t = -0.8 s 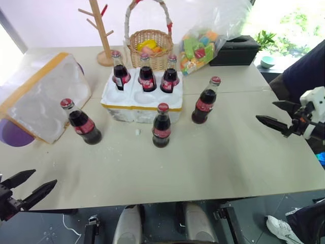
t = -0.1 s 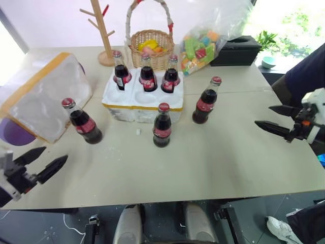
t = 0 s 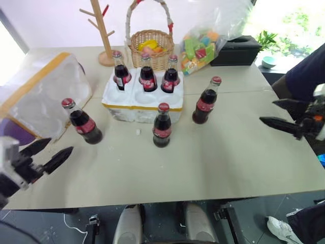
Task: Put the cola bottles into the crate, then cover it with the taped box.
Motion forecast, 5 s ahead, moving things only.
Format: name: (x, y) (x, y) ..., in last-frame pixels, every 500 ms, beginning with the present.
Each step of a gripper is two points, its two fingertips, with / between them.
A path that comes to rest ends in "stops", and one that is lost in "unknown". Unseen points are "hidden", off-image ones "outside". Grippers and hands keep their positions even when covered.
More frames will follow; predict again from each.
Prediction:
glass cola bottle: (82, 123) (84, 113) (85, 103) (106, 76) (121, 82) (121, 87) (120, 87) (115, 87) stops
glass cola bottle: (161, 127) (164, 126) (167, 126) (168, 126) (168, 126) (165, 126) (165, 126) (171, 87) (156, 80) (144, 84) (145, 89)
glass cola bottle: (206, 101) (209, 102) (212, 102) (213, 103) (213, 103) (210, 102) (209, 102) (205, 101) stops
white foam box with yellow tape: (43, 97) (46, 96) (49, 94) (50, 93) (50, 93) (47, 94) (47, 95) (41, 97) stops
left gripper: (52, 138)/(74, 147) (67, 123)/(86, 132) (81, 108)/(98, 117) (109, 80)/(123, 88) (121, 81)/(133, 95) (125, 111)/(130, 132) (125, 115)/(130, 137) (118, 112)/(125, 133) (117, 110)/(124, 132) (123, 110)/(129, 134) (136, 112)/(140, 138)
right gripper: (272, 102)/(259, 118) (259, 105)/(250, 128) (246, 109)/(241, 137) (236, 109)/(229, 138) (230, 114)/(219, 137) (208, 119)/(194, 137) (172, 120)/(161, 137) (166, 86)/(152, 101) (151, 82)/(140, 92) (153, 85)/(142, 97) (192, 93)/(176, 107)

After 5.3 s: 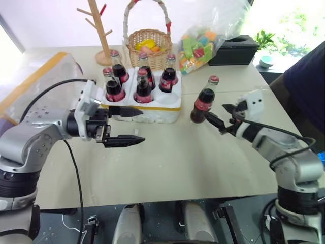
glass cola bottle: (205, 100) (207, 99) (190, 41) (171, 89) (167, 90) (170, 89) (173, 89) (173, 89) (174, 89) (174, 88) hidden
white foam box with yellow tape: (41, 97) (41, 97) (41, 97) (42, 97) (38, 99) (43, 94) (49, 87) (81, 72) (133, 49) (146, 67) (144, 72)
left gripper: (143, 112)/(146, 139) (142, 111)/(145, 137) (126, 107)/(133, 131) (125, 105)/(133, 129) (29, 100)/(42, 123) (10, 112)/(25, 130) (13, 111)/(25, 122) (39, 86)/(45, 94) (78, 45)/(79, 55) (95, 57)/(96, 71) (79, 72)/(86, 92)
right gripper: (222, 105)/(203, 113) (208, 93)/(195, 99) (189, 37)/(173, 45) (169, 91)/(158, 99) (222, 67)/(209, 87) (222, 72)/(215, 97) (224, 79)/(215, 104) (228, 84)/(217, 107) (229, 87)/(218, 108) stops

